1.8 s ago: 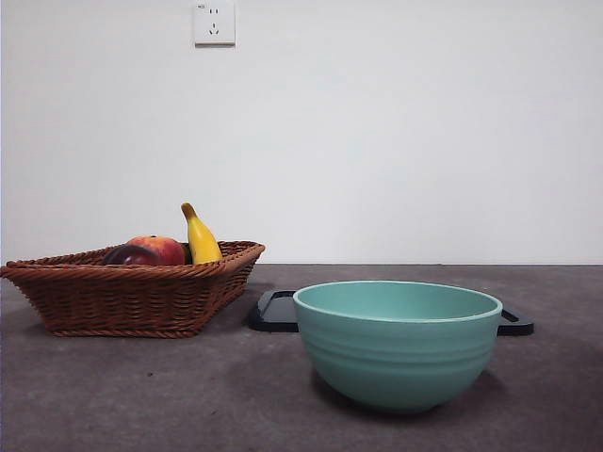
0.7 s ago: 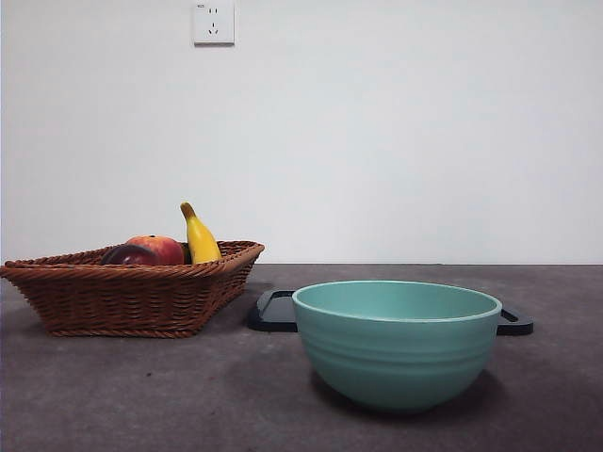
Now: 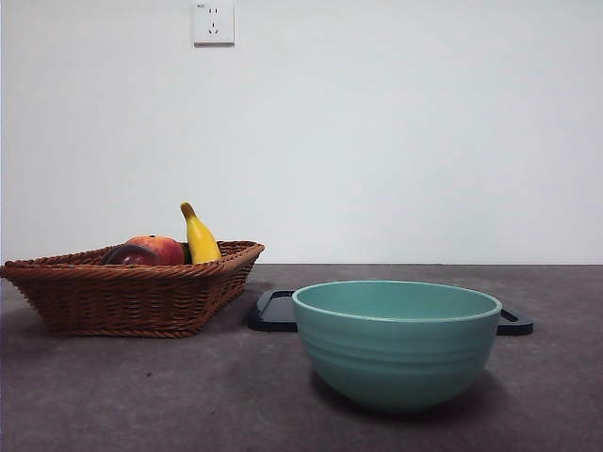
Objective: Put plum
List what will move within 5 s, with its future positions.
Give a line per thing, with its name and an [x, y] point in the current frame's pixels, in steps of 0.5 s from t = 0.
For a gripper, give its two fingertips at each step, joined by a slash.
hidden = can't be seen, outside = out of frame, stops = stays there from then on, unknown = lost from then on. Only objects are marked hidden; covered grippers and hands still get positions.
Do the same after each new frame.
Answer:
dark red plum: [130, 273] [130, 273] [130, 273] [130, 273] [130, 273] [130, 273] [130, 273] [128, 272] [158, 206] [251, 99] [373, 226]
left gripper: outside outside outside outside [45, 90]/[110, 56] [84, 210]/[147, 196] [101, 266]/[162, 260] [101, 274]/[159, 270] [131, 215]/[189, 203] [220, 118]/[285, 91] [341, 235]/[420, 225]

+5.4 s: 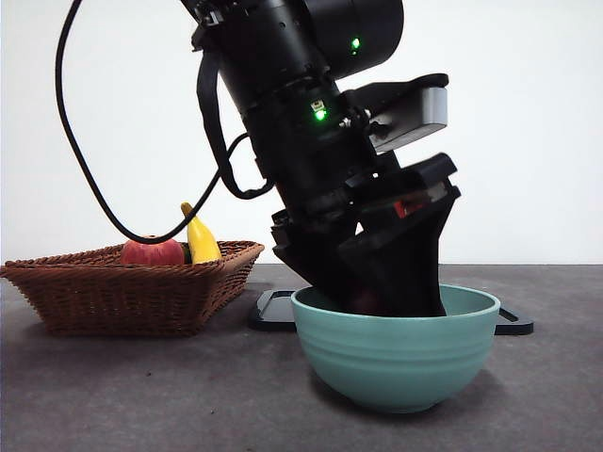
dark red plum: [376, 323] [368, 323] [394, 328] [391, 328] [396, 329] [396, 329] [396, 329] [396, 329] [383, 298] [366, 253] [373, 234]
teal bowl: [395, 346] [380, 339] [397, 347] [397, 347] [398, 347] [398, 347] [398, 347] [398, 347] [384, 315] [366, 267] [373, 243]
left gripper: [358, 322]/[437, 330] [347, 314]/[447, 326] [378, 225]/[460, 221] [230, 65]/[289, 46] [107, 84]/[149, 3] [82, 117]/[121, 1] stops
right gripper: outside outside outside outside outside outside outside [439, 257]/[502, 282] [419, 275]/[457, 280] [414, 242]/[428, 246] [413, 228]/[422, 233]

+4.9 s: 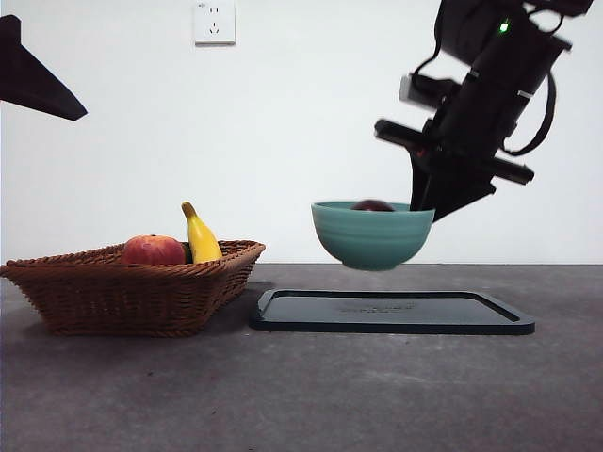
dark red plum: [373, 225] [371, 274] [368, 275] stops
teal bowl: [373, 234] [371, 283] [367, 284] stops
left gripper: [82, 117]/[121, 0] [82, 117]/[121, 0] [82, 117]/[121, 0] [82, 117]/[121, 0] [82, 117]/[121, 0] [82, 117]/[121, 0] [134, 95]/[176, 0] [241, 83]/[294, 32] [321, 194]/[385, 174] [338, 259]/[402, 249] [345, 271]/[400, 267]
right gripper: [414, 219]/[422, 224] [406, 266]/[423, 271] [418, 192]/[448, 202] [490, 42]/[518, 63] [557, 0]/[579, 29] [565, 0]/[585, 30] [570, 10]/[591, 45] [579, 28]/[601, 67] stops

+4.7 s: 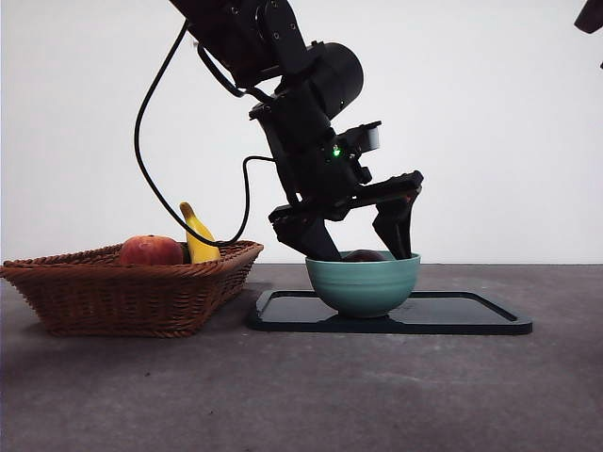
dark red plum: [365, 274] [364, 271] [368, 200] [325, 65] hidden [129, 172] [131, 219] [132, 264] [132, 273] stops
left gripper: [344, 273]/[406, 266] [345, 269]/[394, 267] [348, 197]/[393, 192] [304, 66]/[349, 49] outside [104, 160]/[158, 160] [112, 205]/[162, 210] [123, 253]/[166, 258] [126, 265]/[167, 268] [117, 266]/[168, 270] [116, 238]/[168, 241]

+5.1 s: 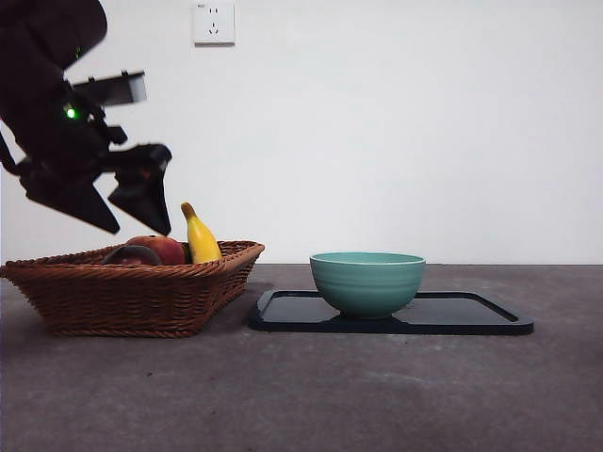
teal bowl: [367, 284] [367, 284] [367, 284] [367, 284] [367, 284] [367, 284] [367, 284] [367, 284] [367, 284] [369, 267] [395, 117]
left gripper: [117, 231]/[168, 234] [104, 160]/[158, 153] [93, 90]/[141, 50] [76, 57]/[119, 3] [74, 51]/[117, 0] stops
right gripper: outside outside outside outside outside outside [479, 85]/[519, 112] [419, 184]/[455, 200] [402, 258]/[436, 270] [410, 257]/[422, 263] [445, 104]/[458, 112]

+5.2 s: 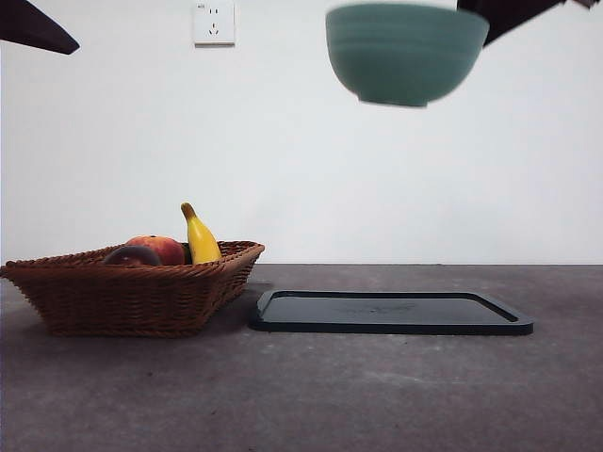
teal bowl: [406, 54] [381, 181] [389, 329] [385, 344] stops
left gripper: [74, 51]/[117, 0] [74, 51]/[117, 0] [74, 51]/[117, 0] [74, 52]/[116, 0] [74, 52]/[116, 0] [70, 54]/[113, 0] [66, 56]/[109, 0] [70, 38]/[98, 0] [76, 14]/[83, 0] stops
right gripper: [460, 40]/[474, 49] [434, 149]/[451, 154] [440, 298]/[456, 301] [431, 282]/[455, 287] [440, 135]/[485, 158] [525, 18]/[561, 72] [565, 3]/[594, 68] [569, 15]/[589, 57] [574, 30]/[580, 43] stops

